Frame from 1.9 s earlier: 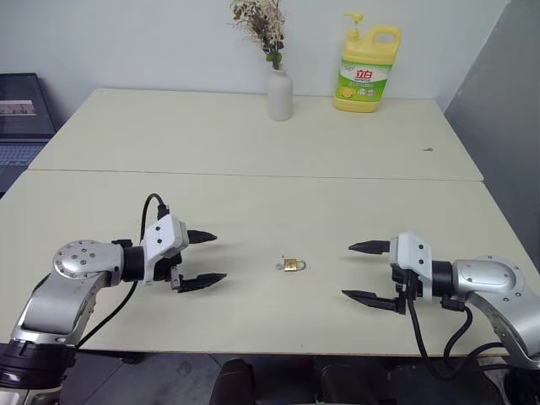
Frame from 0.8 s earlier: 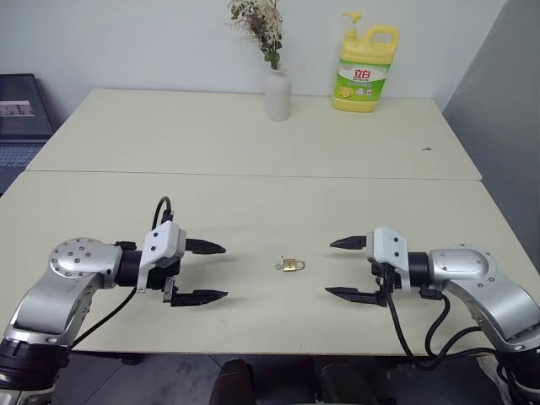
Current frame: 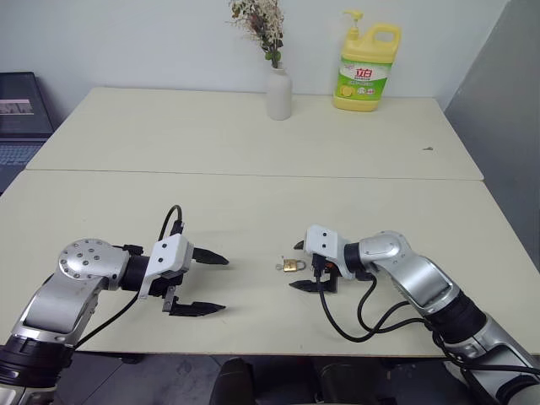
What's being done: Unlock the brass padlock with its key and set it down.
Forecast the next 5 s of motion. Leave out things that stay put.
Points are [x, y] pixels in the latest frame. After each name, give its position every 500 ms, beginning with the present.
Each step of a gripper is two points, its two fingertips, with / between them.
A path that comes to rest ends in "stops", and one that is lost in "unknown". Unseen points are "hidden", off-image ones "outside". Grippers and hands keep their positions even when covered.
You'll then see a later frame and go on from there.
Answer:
brass padlock: [293, 265] [293, 265] [296, 245] [298, 225] [299, 208] [297, 203] stops
small silver key: [280, 267] [280, 267] [282, 246] [283, 226] [283, 208] [282, 203] [280, 198] [280, 197] [282, 197] [281, 200] [280, 201]
left gripper: [229, 262]/[226, 307] [230, 265]/[227, 310] [242, 239]/[242, 280] [253, 214]/[257, 250] [263, 190]/[273, 222] [272, 193]/[278, 215] [281, 196]/[283, 208] stops
right gripper: [294, 247]/[289, 284] [290, 248]/[285, 284] [291, 231]/[289, 260] [292, 214]/[292, 236] [291, 198]/[294, 215] [290, 193]/[292, 210] stops

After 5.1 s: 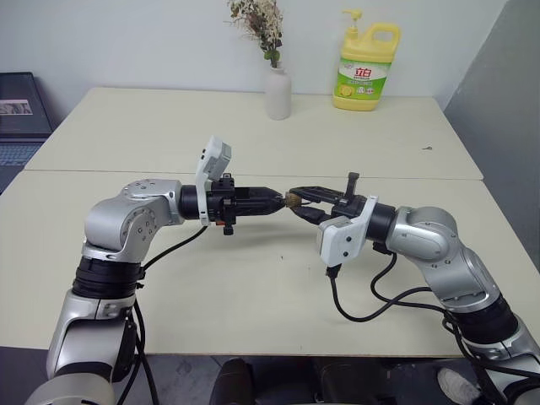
left gripper: [283, 197]/[285, 204] [284, 199]/[285, 205] [280, 198]/[282, 209] [276, 202]/[279, 212] [280, 204]/[283, 209] [282, 204]/[282, 207] [282, 200]/[282, 203] [282, 200]/[282, 202] [282, 197]/[283, 206] [281, 189]/[285, 216] [287, 187]/[294, 208]

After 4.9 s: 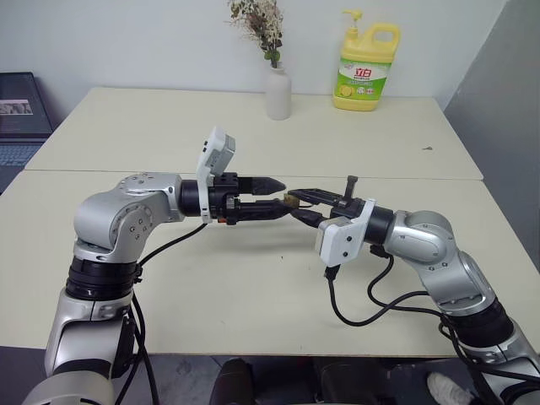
brass padlock: [295, 201] [295, 200] [295, 199] [293, 196] [291, 193] [291, 195] [292, 200] [293, 207] [291, 212] [290, 211] [284, 231]
small silver key: [278, 202] [278, 201] [278, 200] [275, 196] [273, 193] [274, 193] [275, 198] [275, 204] [273, 207] [272, 206] [267, 228]
left gripper: [286, 186]/[293, 208] [291, 190]/[297, 205] [294, 194]/[298, 204] [290, 193]/[293, 200] [286, 189]/[290, 196] [287, 190]/[290, 198] [288, 195]/[291, 204] [288, 201]/[291, 210] [286, 204]/[289, 213] [285, 202]/[288, 211] [280, 225]/[284, 232]
right gripper: [288, 192]/[289, 210] [288, 192]/[289, 210] [288, 191]/[289, 211] [303, 187]/[301, 215] [312, 193]/[310, 209] [305, 196]/[305, 199] [301, 198]/[302, 201] [301, 202]/[301, 205] [299, 213]/[299, 216] [300, 223]/[300, 225] [308, 247]/[308, 250]

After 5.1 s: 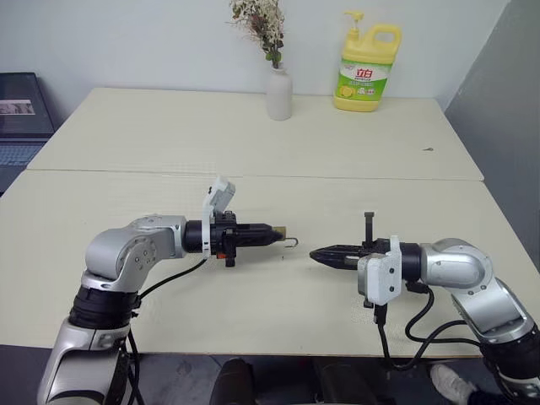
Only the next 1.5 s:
brass padlock: [283, 236] [271, 252] [267, 256] [267, 257]
small silver key: [266, 234] [256, 251] [254, 258] [253, 260]
left gripper: [279, 230]/[283, 237] [268, 247]/[272, 252] [262, 246]/[273, 256] [229, 227]/[242, 255]
right gripper: [310, 253]/[310, 256] [318, 264]/[318, 267] [317, 261]/[317, 264] [319, 259]/[319, 269]

